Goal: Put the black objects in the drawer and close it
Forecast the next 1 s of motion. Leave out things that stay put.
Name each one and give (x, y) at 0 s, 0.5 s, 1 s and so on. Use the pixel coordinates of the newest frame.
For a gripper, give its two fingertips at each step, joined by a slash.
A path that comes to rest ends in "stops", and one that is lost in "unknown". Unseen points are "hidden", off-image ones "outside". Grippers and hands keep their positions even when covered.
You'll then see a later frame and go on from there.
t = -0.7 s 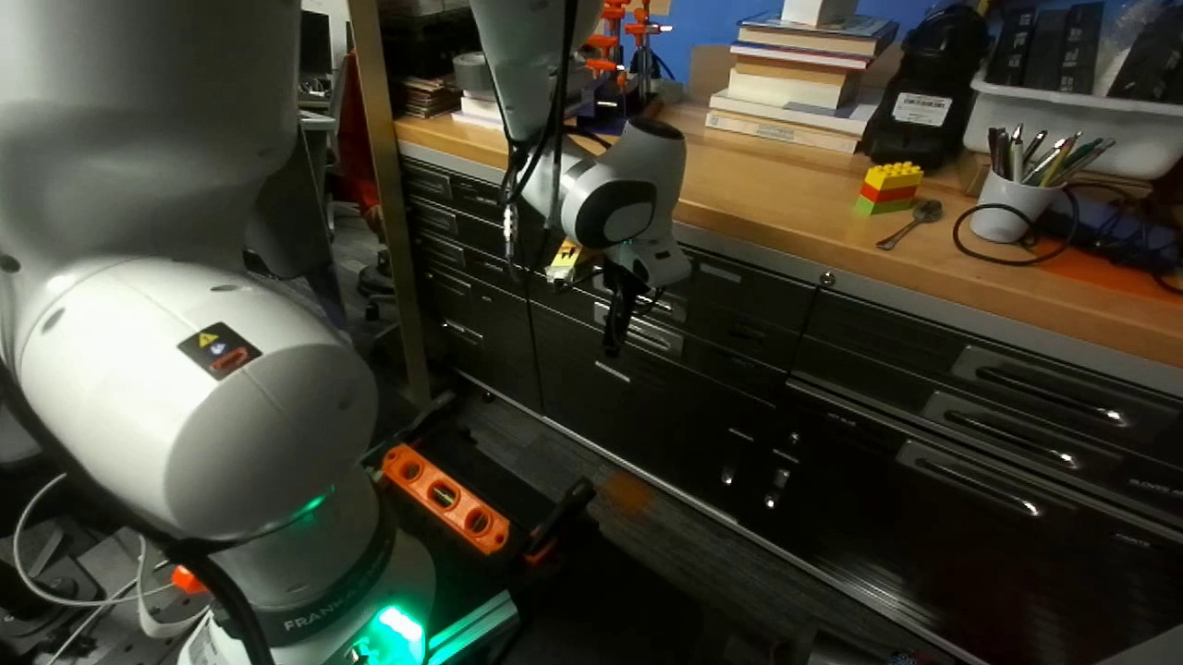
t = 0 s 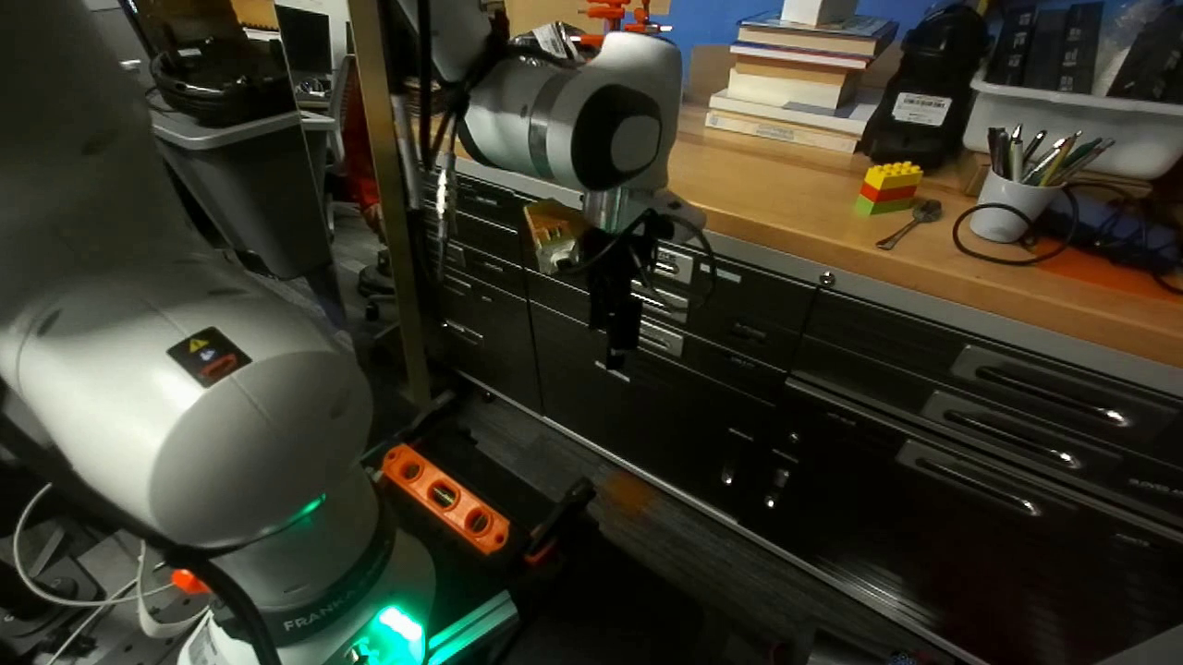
gripper: (615, 367)/(597, 331) (598, 289)/(551, 260) (572, 200)/(497, 176)

